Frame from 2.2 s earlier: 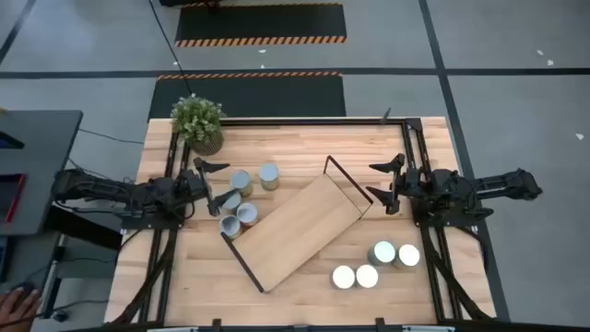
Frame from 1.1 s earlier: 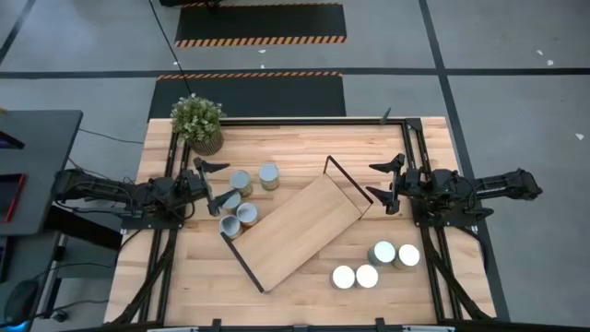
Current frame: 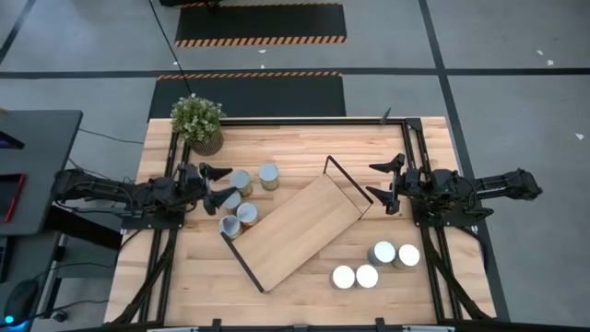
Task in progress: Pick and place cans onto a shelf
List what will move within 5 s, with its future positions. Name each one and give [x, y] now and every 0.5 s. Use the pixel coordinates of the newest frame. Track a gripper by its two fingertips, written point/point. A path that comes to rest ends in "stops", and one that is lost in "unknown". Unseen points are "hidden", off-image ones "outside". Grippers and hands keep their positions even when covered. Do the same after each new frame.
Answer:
can with pale yellow label: [269, 176] [269, 176] [269, 176] [269, 176] [269, 176] [269, 176] [269, 176] [276, 172] [296, 173] [317, 190] [328, 203]
robot's left gripper: [233, 171]/[237, 188] [234, 173]/[240, 191] [243, 167]/[253, 186] [260, 165]/[269, 185] [260, 164]/[268, 185] [256, 165]/[264, 185] [262, 171]/[270, 189] [267, 168]/[274, 182] [290, 167]/[297, 181] [313, 186]/[320, 201] [323, 201]/[331, 216]

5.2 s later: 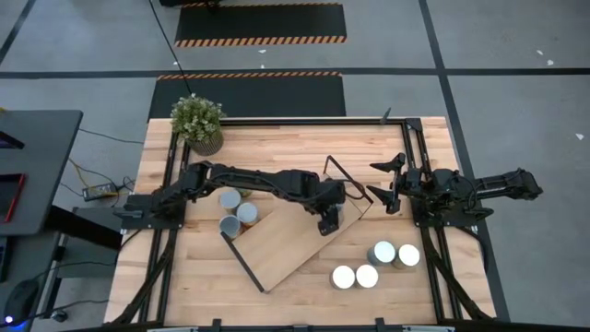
robot's left gripper: [325, 203]/[333, 220] [326, 198]/[335, 219] [329, 187]/[336, 211] [309, 169]/[318, 192] [311, 176]/[320, 198] [312, 186]/[320, 209] [283, 180]/[293, 201] [251, 164]/[266, 180] [236, 167]/[253, 178] [233, 172]/[250, 184] [229, 175]/[244, 187]

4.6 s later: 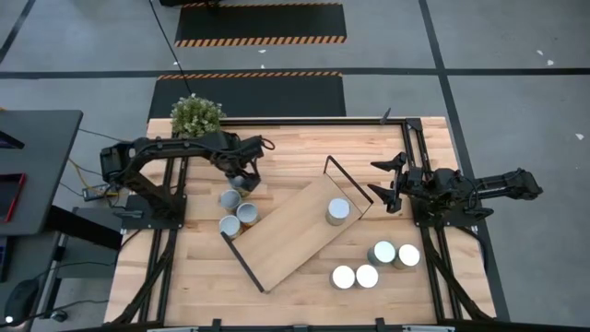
can with green label: [241, 184] [240, 183] [246, 172] [280, 181] [309, 183] [319, 191] stops
robot's left gripper: [232, 173]/[248, 185] [227, 177]/[242, 189] [240, 170]/[253, 181] [269, 177]/[282, 187] [296, 181]/[309, 193] [310, 188]/[319, 204] [313, 187]/[322, 205] [313, 187]/[321, 205] [314, 185]/[321, 204] [315, 184]/[321, 203] [315, 179]/[321, 201]

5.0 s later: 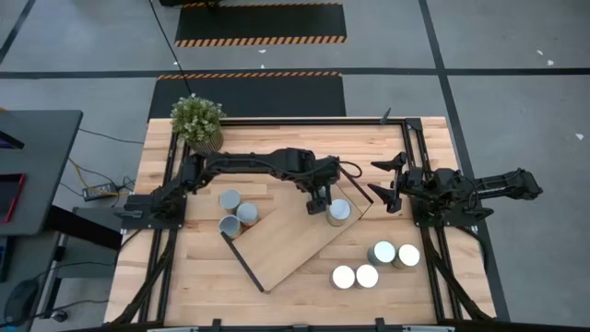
can with orange label: [248, 216] [248, 216] [248, 216] [248, 216] [248, 216] [247, 216] [250, 213] [254, 209] [274, 204] [295, 207] [300, 212]
robot's left gripper: [315, 179]/[321, 201] [319, 175]/[325, 198] [299, 183]/[305, 207] [268, 195]/[273, 219] [256, 193]/[265, 215] [250, 198]/[258, 220] [244, 200]/[252, 221] [243, 200]/[250, 218] [265, 184]/[274, 202] [291, 198]/[299, 215] [294, 201]/[302, 218]

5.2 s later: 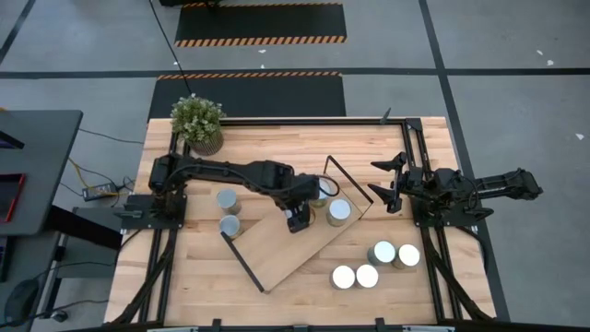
can with orange label: [300, 213] [298, 212] [298, 212] [298, 212] [298, 213] [308, 217] [315, 222] [318, 223] stops
robot's left gripper: [295, 200]/[302, 218] [293, 198]/[301, 219] [291, 196]/[298, 219] [287, 186]/[295, 209] [272, 175]/[285, 196] [287, 188]/[298, 209] [294, 191]/[305, 211] [297, 199]/[306, 220] [277, 191]/[289, 212] [246, 183]/[259, 203] [215, 178]/[233, 191]

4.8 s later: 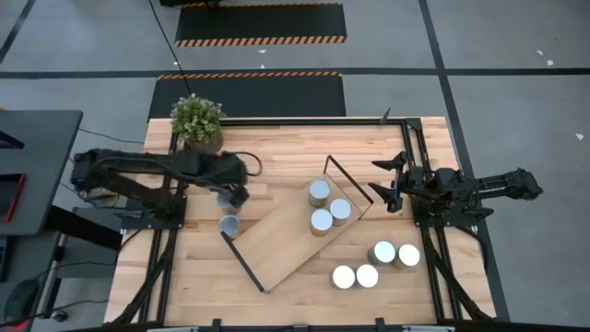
can with grey-brown label: [229, 202] [229, 202] [229, 202] [229, 201] [229, 203] [234, 200] [245, 199] [268, 201] [291, 203] [296, 205] [296, 206]
robot's left gripper: [226, 176]/[243, 192] [208, 183]/[228, 192] [213, 184]/[233, 191] [222, 194]/[240, 204] [225, 196]/[242, 208] [229, 200]/[242, 212] [249, 186]/[257, 202] [278, 193]/[282, 212] [291, 200]/[293, 220] stops

